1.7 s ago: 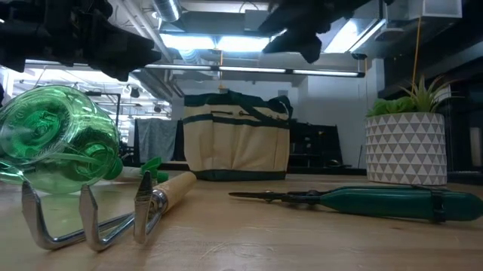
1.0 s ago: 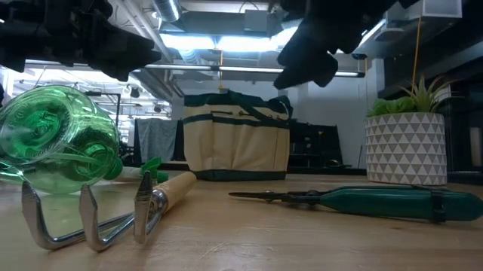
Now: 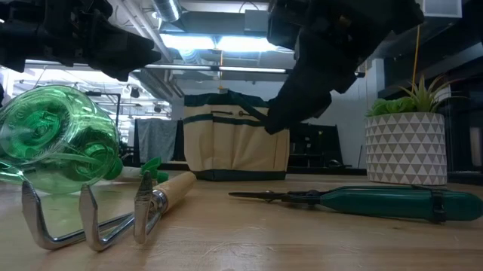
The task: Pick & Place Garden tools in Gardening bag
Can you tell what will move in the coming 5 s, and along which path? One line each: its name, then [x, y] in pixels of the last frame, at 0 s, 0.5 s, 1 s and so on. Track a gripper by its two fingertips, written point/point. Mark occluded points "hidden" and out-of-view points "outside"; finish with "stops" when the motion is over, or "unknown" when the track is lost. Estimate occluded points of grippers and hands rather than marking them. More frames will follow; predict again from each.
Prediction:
robot's right gripper: [276, 69]/[274, 93] [291, 57]/[283, 85] [338, 33]/[311, 71] outside/[352, 46] outside [389, 48]/[345, 95] [466, 52]/[386, 110] [420, 89]/[382, 123] [443, 104]/[389, 129] [446, 121]/[387, 134] [443, 144]/[402, 145]

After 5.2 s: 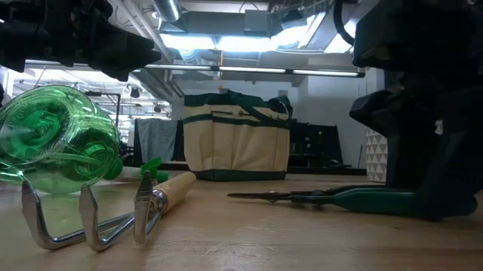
green-handled pruning shears: [355, 201] [336, 198] [311, 172] [286, 131] hidden hidden hidden hidden [247, 9] [234, 29] [232, 38]
robot's right gripper: [435, 145]/[404, 147] [409, 151]/[401, 152] [365, 135]/[362, 139] [331, 80]/[329, 87] outside outside outside outside outside [245, 16]/[246, 19] [244, 24]/[245, 26]

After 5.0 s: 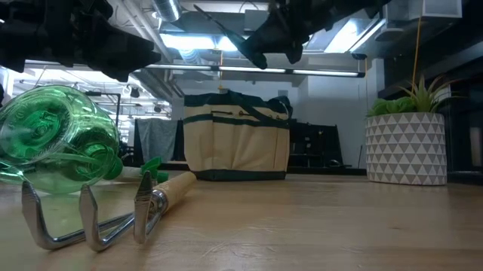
green-handled pruning shears: [232, 38] [232, 36] [235, 49] [239, 61] [241, 72] [239, 80] [239, 82] [241, 85] [246, 96] hidden hidden
robot's right gripper: [244, 24]/[245, 26] [242, 23]/[243, 26] [242, 22]/[242, 24] [254, 47]/[254, 48] [257, 59]/[257, 59] [257, 71]/[257, 71] [253, 72]/[253, 72] [259, 78]/[258, 78] [259, 78]/[257, 77] [252, 69]/[251, 68] [241, 41]/[245, 49]

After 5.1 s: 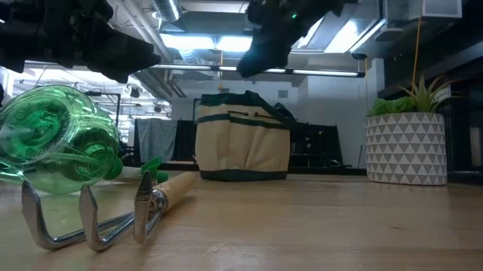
robot's right gripper: [239, 51]/[244, 58] [239, 91]/[244, 93] [245, 97]/[249, 98] [247, 92]/[247, 92] [268, 60]/[268, 60] [280, 56]/[279, 56] [267, 68]/[266, 68] [266, 74]/[264, 74] [267, 74]/[262, 73] [301, 65]/[297, 69] [359, 51]/[352, 62]

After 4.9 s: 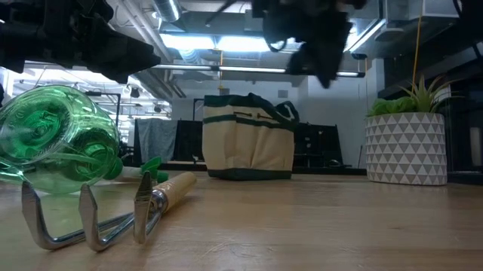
robot's right gripper: [341, 47]/[335, 57] [392, 78]/[384, 89] [332, 36]/[324, 53] outside/[303, 18] [296, 37]/[287, 53] [267, 22]/[257, 44] outside/[233, 29] outside outside [164, 6]/[162, 55] [191, 49]/[165, 67]

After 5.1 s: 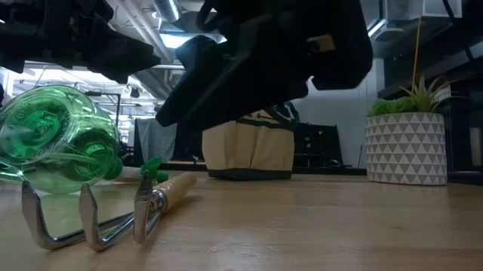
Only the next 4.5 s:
wooden-handled hand rake: [116, 210] [116, 210] [116, 210] [116, 210] [116, 210] [116, 210] [116, 210] [117, 208] [121, 199] [125, 189]
robot's right gripper: [196, 54]/[166, 67] [235, 68]/[199, 87] [254, 69]/[217, 85] [292, 64]/[245, 78] [274, 39]/[226, 47] outside [171, 4]/[131, 17] [181, 123]/[150, 124] [211, 150]/[192, 153] [205, 150]/[197, 152]

